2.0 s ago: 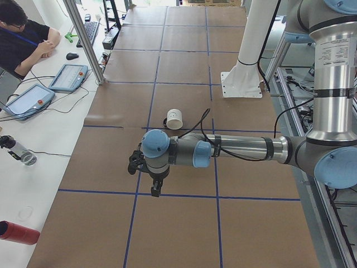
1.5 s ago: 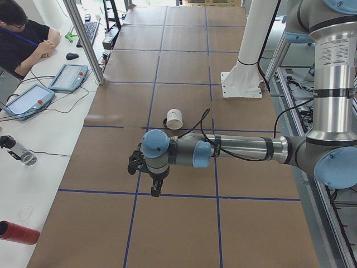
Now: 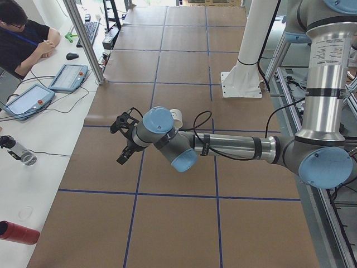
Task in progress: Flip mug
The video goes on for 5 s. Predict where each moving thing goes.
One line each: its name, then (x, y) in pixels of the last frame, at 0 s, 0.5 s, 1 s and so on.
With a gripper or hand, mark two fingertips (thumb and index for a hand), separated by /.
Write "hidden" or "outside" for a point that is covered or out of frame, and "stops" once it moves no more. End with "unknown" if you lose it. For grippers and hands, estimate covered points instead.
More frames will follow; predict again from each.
white mug with black handle: (174, 119) (174, 119) (174, 119) (174, 119) (174, 119) (174, 119) (175, 115) (175, 109) (175, 100) (169, 80) (172, 79)
robot's left gripper: (121, 159)/(134, 143) (134, 150)/(143, 134) (152, 141)/(156, 124) (164, 132)/(167, 116) (169, 126)/(171, 111) (174, 122)/(175, 109) (174, 113)/(174, 107) (176, 105)/(176, 104) (174, 92)/(174, 91) (167, 74)/(167, 74) (167, 65)/(166, 64)

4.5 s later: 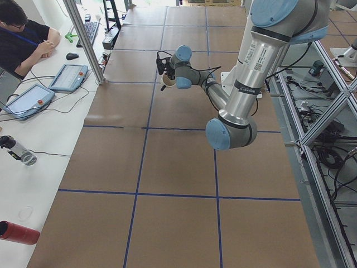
white mug with black handle: (168, 80) (172, 79) (176, 78) (179, 77) (182, 79) (184, 80) stops
robot's left gripper: (167, 75)/(167, 74) (166, 65)/(166, 65) (170, 68)/(170, 67) (177, 73)/(176, 72) (181, 76)/(180, 76) (182, 76)/(181, 76) (183, 76)/(183, 76) (184, 76)/(184, 76) (186, 74)/(183, 67) (180, 68)/(179, 58) (159, 80)/(163, 68)

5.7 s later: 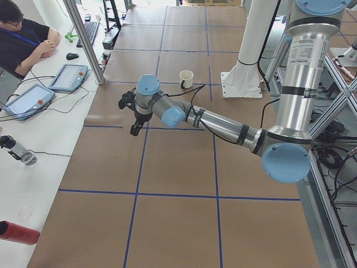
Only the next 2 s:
person's right-side hand: (43, 54)/(42, 57) (39, 48)/(39, 52) (34, 41)/(36, 46) (26, 32)/(30, 35) (19, 24)/(26, 27)
robot's left gripper: (136, 136)/(145, 123) (136, 189)/(143, 171) (148, 193)/(152, 173) (151, 191)/(155, 171) (154, 199)/(158, 178)

